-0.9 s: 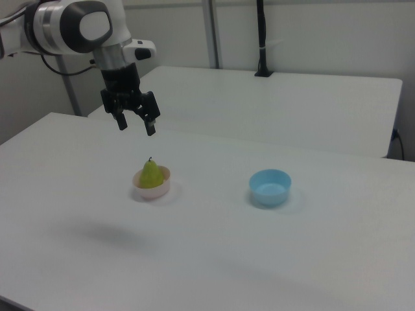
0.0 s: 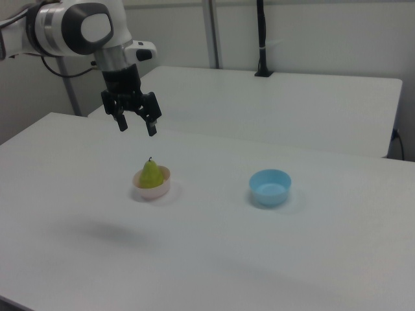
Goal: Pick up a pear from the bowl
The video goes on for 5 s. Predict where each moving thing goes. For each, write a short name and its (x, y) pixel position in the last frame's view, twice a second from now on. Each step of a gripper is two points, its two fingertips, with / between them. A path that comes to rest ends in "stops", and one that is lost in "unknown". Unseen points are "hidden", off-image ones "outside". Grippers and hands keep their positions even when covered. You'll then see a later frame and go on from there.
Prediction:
green pear: (151, 176) (151, 176) (151, 176) (151, 176) (151, 176) (151, 176) (150, 169) (149, 162) (160, 159) (181, 165) (197, 176)
gripper: (153, 135)/(126, 130) (159, 141)/(132, 138) (161, 158)/(135, 156) (161, 169)/(136, 168) (162, 175)/(139, 174) (162, 181)/(141, 180) (160, 181)/(143, 180) (158, 169)/(141, 168) (163, 161)/(146, 160) (194, 169)/(177, 167) (210, 182)/(193, 179)

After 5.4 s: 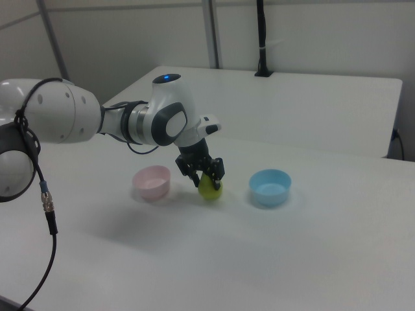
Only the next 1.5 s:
gripper: (218, 189)/(200, 186) (222, 175)/(196, 173) (198, 155)/(172, 153) (175, 142)/(148, 139)

